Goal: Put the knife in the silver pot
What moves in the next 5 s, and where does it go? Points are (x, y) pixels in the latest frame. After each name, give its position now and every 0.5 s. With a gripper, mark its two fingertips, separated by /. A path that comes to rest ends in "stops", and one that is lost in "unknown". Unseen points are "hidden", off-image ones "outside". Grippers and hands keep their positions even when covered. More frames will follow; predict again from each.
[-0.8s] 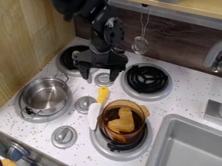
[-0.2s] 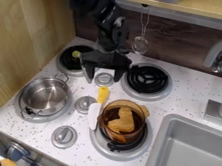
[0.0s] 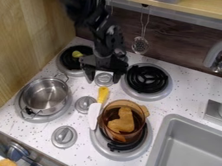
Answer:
toy knife with yellow handle and white blade: (97, 108) (97, 108) (97, 108) (97, 108) (97, 107) (95, 105) (82, 97) (55, 92) (52, 92) (48, 92) (47, 92)
black robot gripper: (91, 81)/(116, 83) (92, 87)/(114, 91) (93, 91)/(113, 95) (95, 92)/(111, 96) (98, 93)/(110, 96) (94, 91)/(108, 94) (82, 81)/(96, 84) (57, 75)/(71, 77) (48, 74)/(66, 76) (40, 72)/(61, 74) (46, 67)/(69, 69)

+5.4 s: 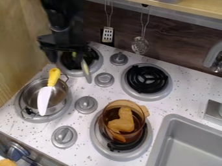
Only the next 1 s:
black robot gripper: (53, 63)/(78, 65) (79, 66)/(103, 66) (81, 61)/(104, 60)

